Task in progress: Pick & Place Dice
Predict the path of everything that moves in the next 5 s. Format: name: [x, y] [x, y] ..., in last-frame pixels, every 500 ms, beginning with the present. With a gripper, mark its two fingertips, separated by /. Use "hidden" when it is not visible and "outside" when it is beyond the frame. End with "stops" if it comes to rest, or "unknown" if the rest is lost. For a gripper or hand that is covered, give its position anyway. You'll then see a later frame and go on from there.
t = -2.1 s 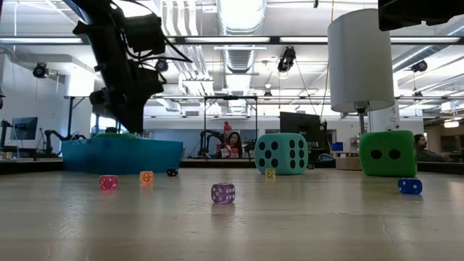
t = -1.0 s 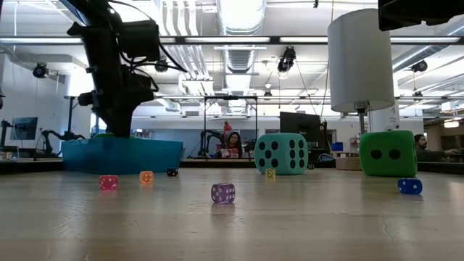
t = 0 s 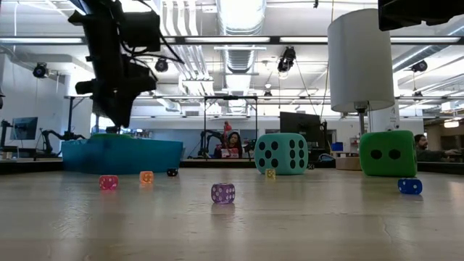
large light green foam die: [112, 151] [112, 151] [110, 151] [104, 151] [102, 151] [102, 151] stops
robot's left gripper: [120, 127]/[127, 128] [137, 128]/[145, 129] [124, 137]/[131, 139] [117, 134]/[124, 136] [117, 132]/[124, 134] [120, 125]/[127, 127] [127, 127]/[133, 127] [123, 131]/[129, 131] [121, 140]/[127, 140] [112, 138]/[119, 139] [103, 135]/[109, 138]

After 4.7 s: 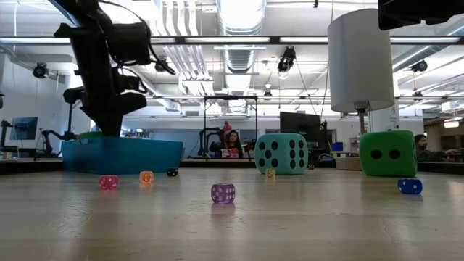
robot's left gripper: [110, 136]/[117, 138] [104, 135]/[110, 138] [110, 136]/[117, 139] [106, 144]/[113, 146] [102, 142]/[109, 145] [95, 144]/[103, 147] [112, 131]/[120, 133] [125, 108]/[131, 108] [132, 86]/[134, 83] [135, 76]/[137, 72] [135, 77]/[137, 73]
robot's right gripper: [384, 12]/[384, 12] [384, 12]/[384, 12] [384, 12]/[384, 12] [384, 12]/[384, 12] [384, 12]/[384, 12] [384, 12]/[384, 12] [384, 12]/[384, 12] [384, 12]/[384, 12] [354, 16]/[354, 16] [329, 39]/[329, 39] [310, 85]/[310, 85]

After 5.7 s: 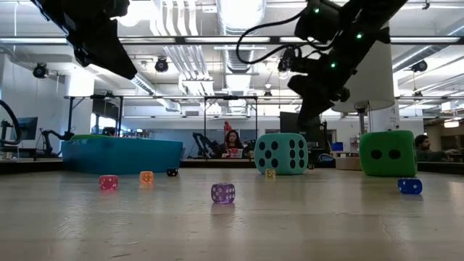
large teal foam die: [281, 154] [281, 154] [280, 154] [280, 154] [277, 154] [274, 154] [250, 154] [225, 154] [212, 153] stops
robot's right gripper: [298, 124]/[298, 124] [287, 132]/[287, 132] [280, 128]/[280, 128] [291, 133]/[291, 133] [290, 135]/[290, 135] [289, 135]/[289, 135] [279, 144]/[279, 144] [250, 159]/[250, 159] [235, 155]/[235, 155] [257, 119]/[257, 119] [265, 106]/[265, 106]

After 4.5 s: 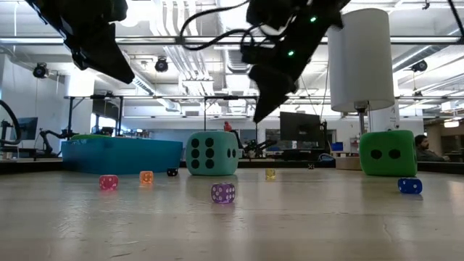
large teal foam die: [212, 153] [212, 153] [212, 153] [211, 153] [211, 153] [208, 153] [186, 153] [177, 153] stops
small black die: [172, 172] [172, 172] [172, 172] [172, 172] [172, 172] [172, 172] [154, 173] [145, 173] stops
robot's right gripper: [257, 119]/[257, 119] [265, 106]/[265, 106] [258, 116]/[258, 116] [227, 132]/[227, 132] [227, 134]/[227, 134] [223, 138]/[223, 138] [204, 137]/[204, 137] [201, 118]/[201, 118] [230, 87]/[230, 87] [269, 68]/[269, 68] [286, 55]/[286, 55]

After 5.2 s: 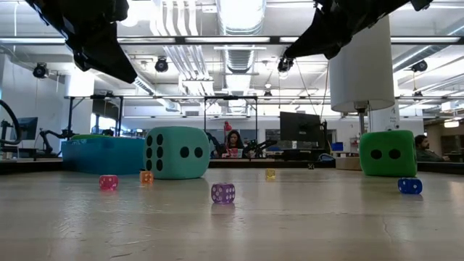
robot's left gripper: [135, 81]/[137, 77] [138, 78]/[139, 74] [144, 71]/[146, 65] [157, 78]/[161, 72] [140, 94]/[145, 89] [140, 95]/[146, 90] [141, 94]/[147, 89] [148, 103]/[155, 98] [152, 112]/[173, 100] [168, 121]/[193, 111] [167, 131]/[193, 123]

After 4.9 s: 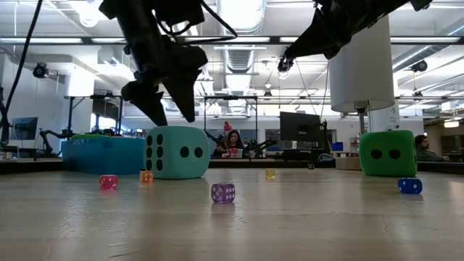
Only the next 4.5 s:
large teal foam die: [177, 153] [177, 153] [177, 153] [176, 153] [175, 153] [173, 153] [171, 153] [170, 152] [171, 138] [172, 127]
robot's left gripper: [167, 129]/[193, 121] [166, 132]/[192, 124] [167, 138]/[193, 131] [165, 138]/[190, 133] [165, 138]/[188, 133] [162, 139]/[187, 134] [162, 139]/[185, 135] [161, 136]/[183, 132] [162, 125]/[183, 118] [163, 116]/[183, 106]

